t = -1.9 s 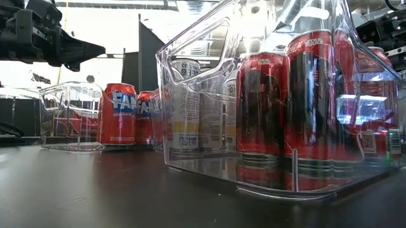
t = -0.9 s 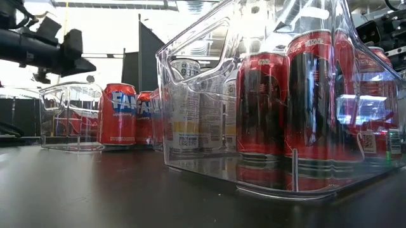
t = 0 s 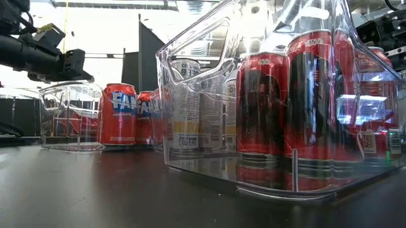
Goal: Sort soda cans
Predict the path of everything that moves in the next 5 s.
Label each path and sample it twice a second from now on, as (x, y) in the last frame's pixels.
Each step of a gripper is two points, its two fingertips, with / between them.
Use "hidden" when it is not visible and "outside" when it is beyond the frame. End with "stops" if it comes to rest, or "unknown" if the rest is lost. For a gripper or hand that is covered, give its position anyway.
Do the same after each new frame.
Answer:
left gripper: (93, 77)/(92, 78) (104, 70)/(103, 70) (107, 57)/(107, 58) (104, 54)/(103, 54) stops

